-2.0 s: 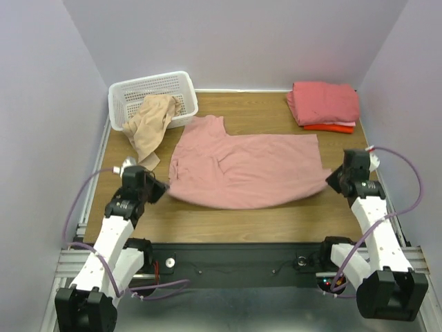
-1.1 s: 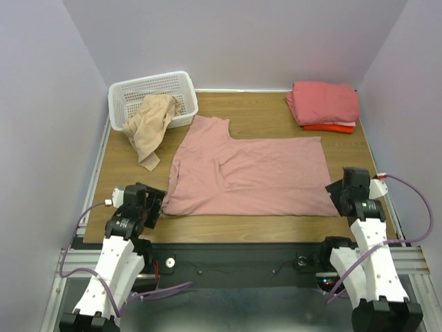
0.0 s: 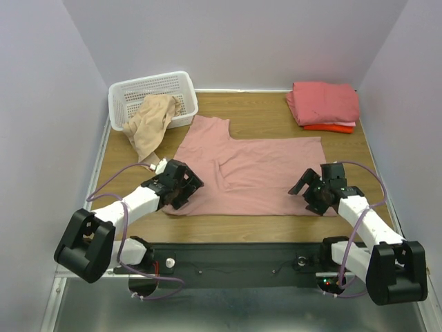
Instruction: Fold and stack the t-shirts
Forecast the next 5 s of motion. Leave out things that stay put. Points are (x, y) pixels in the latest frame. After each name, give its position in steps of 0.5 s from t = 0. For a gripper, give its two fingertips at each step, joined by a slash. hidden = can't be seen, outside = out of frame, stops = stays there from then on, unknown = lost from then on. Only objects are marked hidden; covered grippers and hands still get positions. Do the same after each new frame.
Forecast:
white plastic basket: (153, 101) (153, 101) (153, 101) (153, 101) (153, 101) (151, 101) (146, 101) stops
beige t-shirt: (150, 127) (150, 127) (150, 127) (150, 127) (150, 127) (148, 127) (142, 125) stops
left gripper: (203, 184)/(177, 209) (198, 187)/(173, 216) (204, 143)/(198, 165) (206, 103)/(222, 121) (200, 94)/(233, 111) (201, 106)/(226, 117) (202, 118)/(216, 119) (205, 124)/(214, 122) (203, 125)/(214, 122) (202, 126)/(215, 122) (203, 127)/(212, 124)
right gripper: (289, 193)/(318, 214) (293, 195)/(321, 221) (299, 179)/(328, 204) (304, 166)/(334, 190) (302, 166)/(334, 187) (301, 167)/(333, 188) (300, 169)/(333, 190) (300, 169)/(333, 190) (300, 168)/(333, 189) (300, 167)/(332, 188) (299, 165)/(331, 186)

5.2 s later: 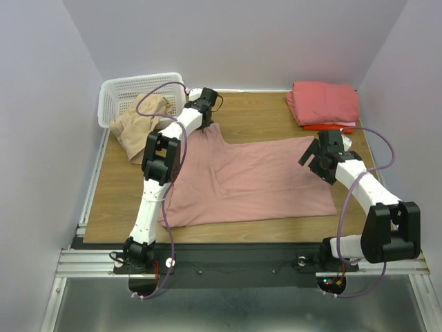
dusty pink t-shirt: (242, 180) (242, 180) (242, 180) (242, 180) (243, 181) (245, 185) (247, 189) (248, 191) stops
left gripper: (204, 128)/(211, 125) (202, 132)/(208, 130) (202, 135)/(206, 134) (201, 137)/(205, 136) (200, 139)/(204, 138) (198, 154)/(201, 154) (196, 170)/(197, 171) (197, 184)/(198, 187) (203, 193)/(199, 200) (207, 191)/(189, 207) (208, 176)/(185, 195)
right gripper: (299, 164)/(331, 185) (296, 138)/(323, 155) (292, 131)/(314, 144) (298, 136)/(307, 141) (303, 140)/(308, 143) (304, 147)/(309, 151) (306, 154)/(311, 159) (308, 158)/(313, 164) (308, 162)/(320, 171) (305, 161)/(331, 177) (298, 158)/(325, 171)

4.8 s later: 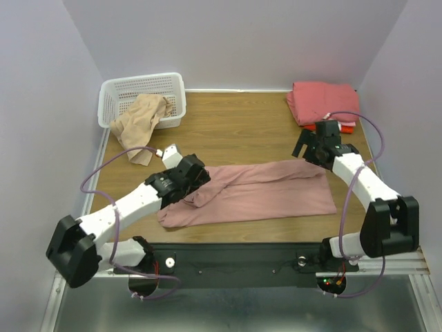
left gripper: (209, 178)/(186, 196) (207, 172)/(182, 192) (205, 168)/(178, 189) (209, 172)/(180, 190) (209, 175)/(180, 192) (197, 163)/(171, 182) (188, 156)/(164, 176) (181, 166)/(155, 189) (180, 171)/(153, 195) (177, 172)/(151, 197) (171, 174)/(148, 201)
right gripper: (293, 156)/(320, 167) (306, 161)/(334, 177) (316, 164)/(345, 185) (303, 164)/(335, 181) (287, 169)/(321, 181) (266, 175)/(296, 181) (218, 190)/(241, 184) (196, 203)/(216, 192) (201, 216)/(221, 205) (203, 224)/(223, 214) (187, 210)/(204, 201)

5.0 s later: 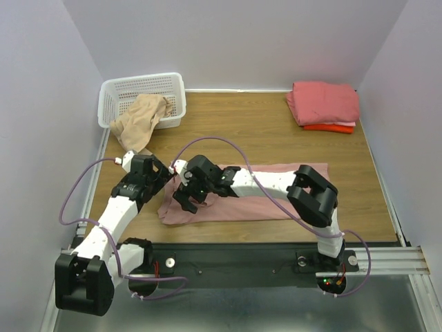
dusty pink t-shirt: (249, 193) (249, 193) (249, 194) (249, 194) (249, 194) (249, 194) (249, 194) (250, 193) (251, 187) (252, 172) (235, 175)
left gripper: (171, 174)/(148, 201) (170, 178)/(147, 205) (170, 177)/(147, 206) (171, 177)/(147, 205) (220, 174)/(189, 193) (221, 195)/(188, 214) (225, 200)/(191, 218) (229, 180)/(198, 198) (232, 159)/(201, 174) (252, 117)/(226, 131) (252, 113)/(226, 128)
right gripper: (187, 210)/(204, 201) (193, 214)/(209, 205) (202, 213)/(218, 206) (212, 210)/(231, 205) (260, 172)/(285, 178) (277, 159)/(305, 172) (282, 157)/(310, 171) (284, 161)/(313, 175) (285, 170)/(315, 187) (271, 195)/(299, 211) (233, 223)/(264, 230)

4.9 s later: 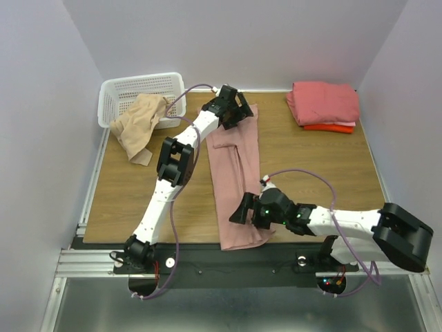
dusty pink t-shirt: (235, 176) (235, 174) (234, 173) (234, 172) (233, 172) (233, 172) (233, 172) (233, 172) (234, 176) (235, 177) (232, 161)
left gripper: (252, 114)/(226, 129) (250, 110)/(225, 127) (255, 119)/(227, 134) (250, 145)/(218, 160) (217, 224)/(182, 239) (219, 233)/(194, 243) (216, 239)/(207, 243) (215, 240)/(209, 243) (213, 241)/(210, 245) (213, 242)/(210, 245) (224, 205)/(221, 208)
right gripper: (232, 221)/(262, 228) (237, 232)/(268, 238) (246, 228)/(274, 234) (255, 226)/(280, 232) (259, 234)/(282, 238) (259, 236)/(279, 240) (259, 234)/(271, 239) (261, 237)/(268, 241) (267, 241)/(271, 243) (273, 238)/(276, 240) (261, 202)/(264, 206)

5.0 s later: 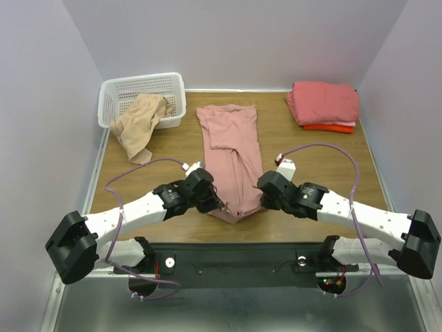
dusty pink t-shirt: (232, 161) (233, 154) (233, 152) (233, 150) (233, 150) (233, 150) (233, 150) (234, 161) (236, 167) (234, 159) (231, 153)
left gripper: (224, 205)/(221, 208) (215, 176)/(213, 179) (215, 165)/(212, 169) (213, 157)/(211, 161) (221, 154)/(192, 171) (220, 181)/(190, 197) (217, 191)/(205, 199) (223, 206)/(220, 209) (228, 203)/(225, 207) (219, 176)/(216, 179) (204, 151)/(202, 154)
right gripper: (261, 202)/(264, 206) (257, 168)/(260, 172) (257, 159)/(260, 162) (256, 154)/(260, 157) (250, 152)/(276, 162) (262, 175)/(288, 187) (264, 185)/(275, 191) (270, 193)/(273, 196) (277, 186)/(280, 190) (272, 158)/(275, 162) (259, 128)/(262, 132)

